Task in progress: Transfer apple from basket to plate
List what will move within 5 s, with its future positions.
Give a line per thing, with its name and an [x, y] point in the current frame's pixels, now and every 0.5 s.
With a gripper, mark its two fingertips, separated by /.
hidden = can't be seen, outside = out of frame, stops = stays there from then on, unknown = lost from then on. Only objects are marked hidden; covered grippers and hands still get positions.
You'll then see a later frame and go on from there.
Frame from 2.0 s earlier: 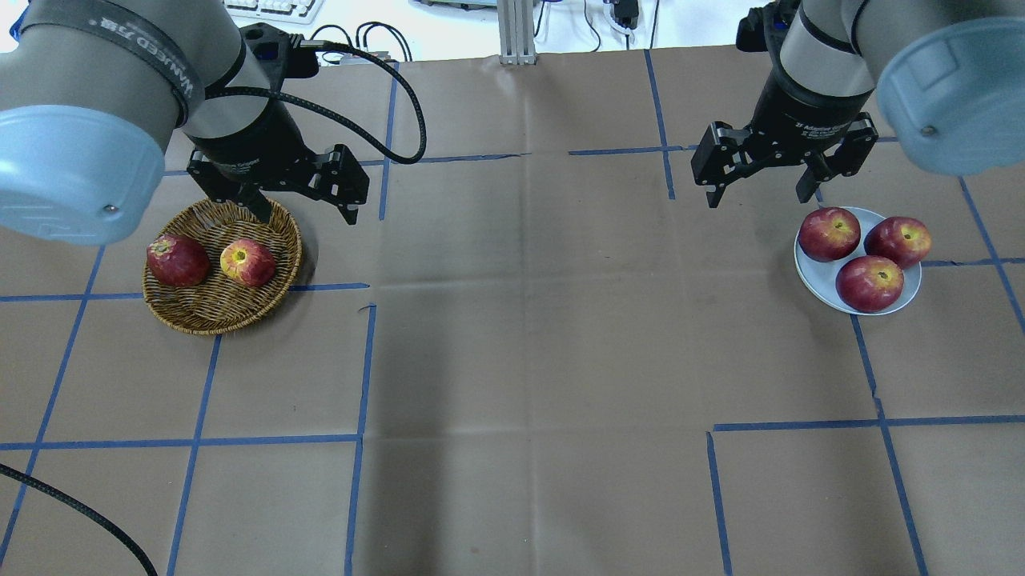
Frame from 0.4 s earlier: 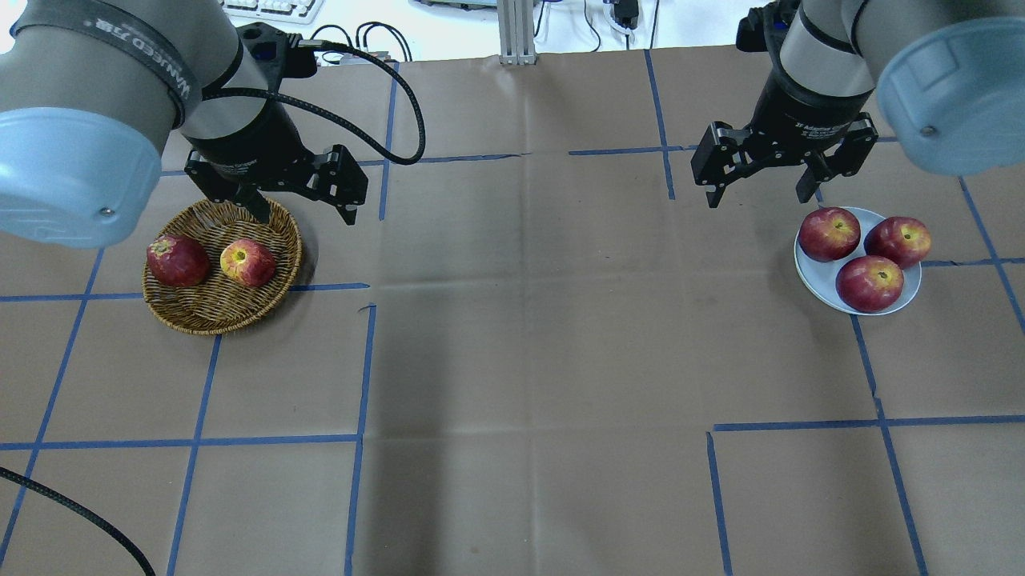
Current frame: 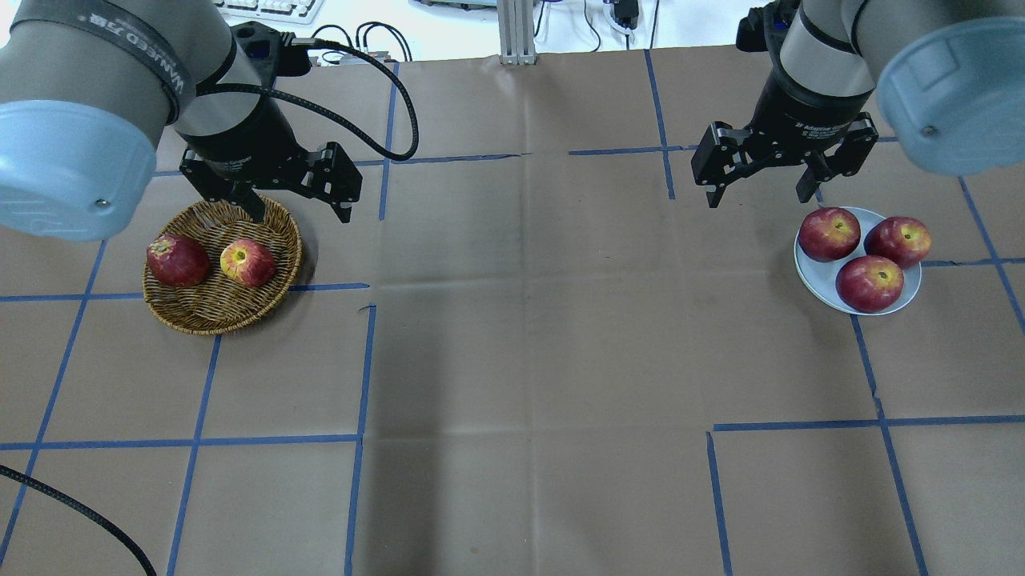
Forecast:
red-yellow apple: [247, 262] [247, 262] [247, 262] [247, 262] [247, 262] [247, 262] [247, 262] [249, 262] [248, 261] [263, 243] [331, 243]
robot's left gripper: [265, 215]/[344, 215] [261, 206]/[337, 204] [226, 228]/[293, 223] [199, 250]/[260, 240] [200, 246]/[256, 237] [211, 252]/[265, 243] [224, 261]/[276, 251] [228, 264]/[277, 255] [236, 261]/[270, 255] [247, 244]/[280, 239] [339, 218]/[373, 212]

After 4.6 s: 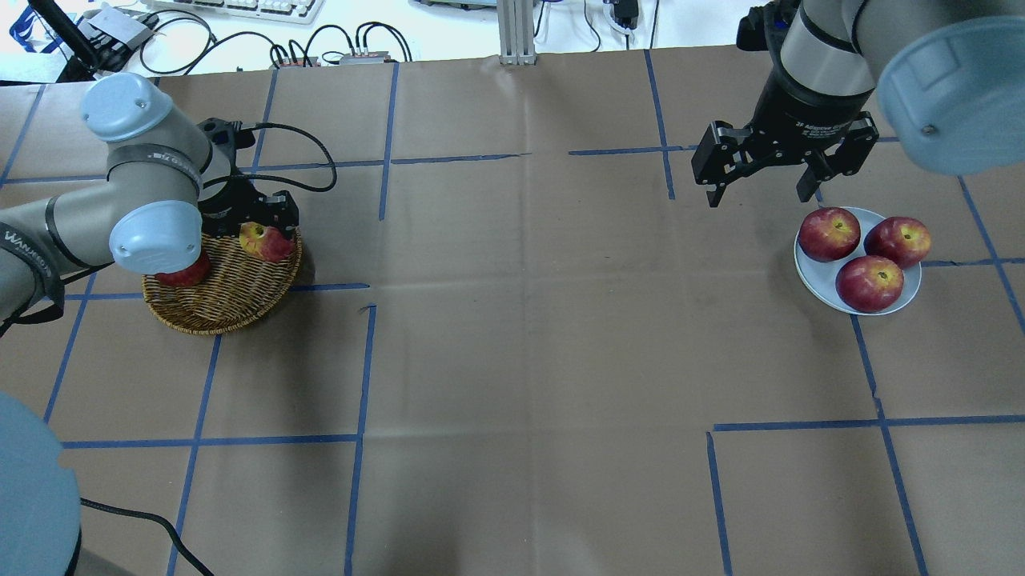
red-yellow apple: [266, 238] [348, 244] [431, 249] [513, 254] [525, 257] stops
robot's left gripper: [258, 238]/[291, 233] [364, 218]/[398, 211] [469, 246]/[503, 242] [504, 250]/[537, 247] [509, 254]/[544, 250] [499, 254]/[553, 248] [477, 233]/[535, 227] [366, 226]/[438, 224] [253, 251]/[336, 256] [249, 258]/[330, 265] [252, 268]/[332, 275]
robot's right gripper: [715, 199]/[798, 195] [715, 199]/[798, 195] [715, 199]/[798, 195] [715, 199]/[798, 195] [715, 199]/[798, 195] [715, 199]/[798, 195] [715, 199]/[798, 195] [714, 198]/[797, 194] [672, 190]/[754, 188] [562, 198]/[635, 200] [506, 210]/[569, 214]

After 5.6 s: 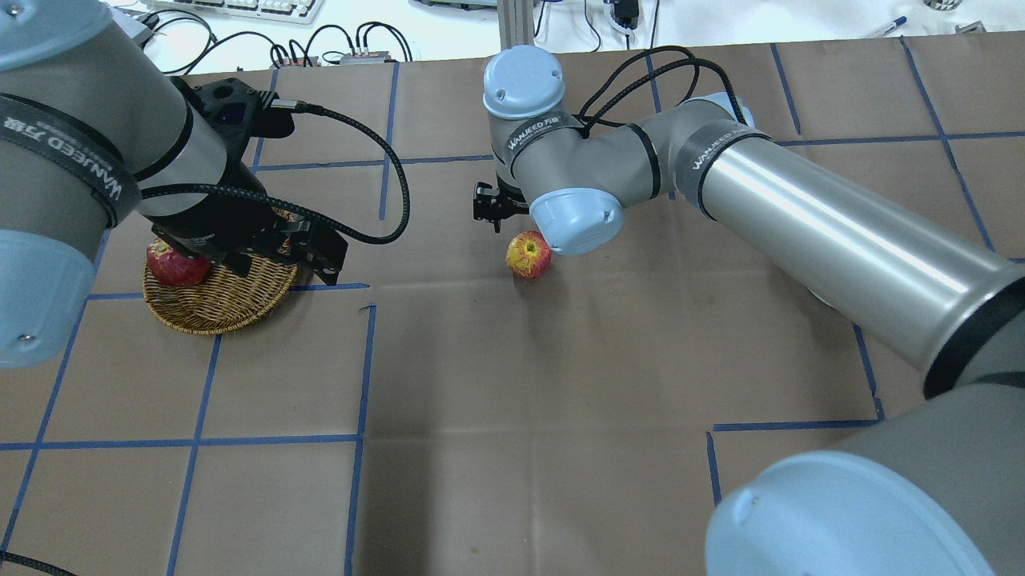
red-yellow apple: [530, 254] [530, 254] [530, 254] [530, 237] [543, 215] [721, 184] [858, 202] [902, 219] [894, 225] [889, 229] [887, 232]
robot's right gripper: [505, 236]/[560, 239] [509, 253]/[563, 255] [514, 256]/[553, 258] [516, 239]/[549, 241] [571, 194]/[607, 196] [743, 176]/[783, 174] [869, 215]/[906, 209] [880, 223]/[915, 217] [871, 228]/[905, 222] [863, 229]/[917, 219] [869, 202]/[930, 190]

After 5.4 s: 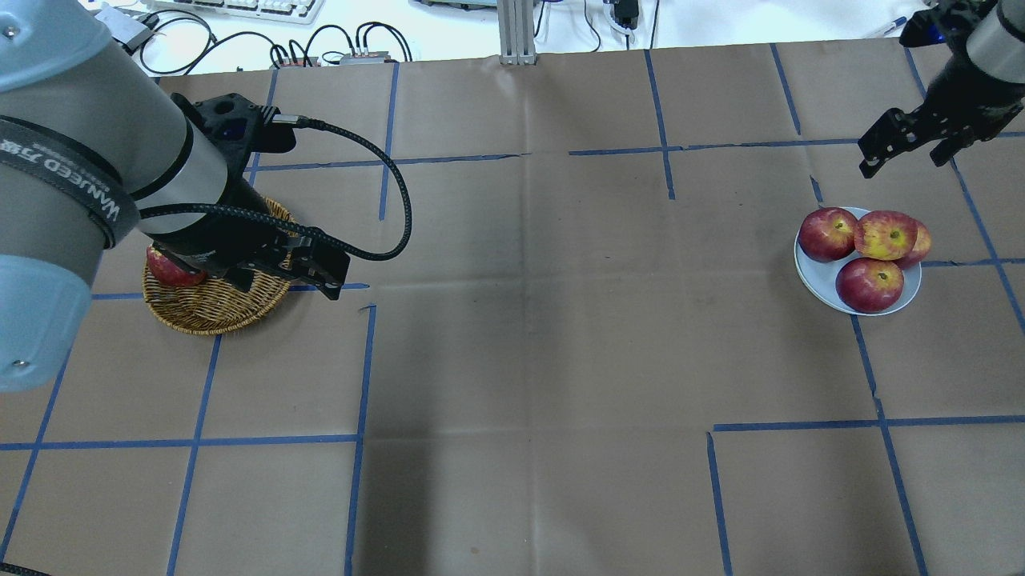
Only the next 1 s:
robot's right gripper: [860, 157]/[932, 149] [785, 155]/[867, 151] [729, 179]/[813, 176]

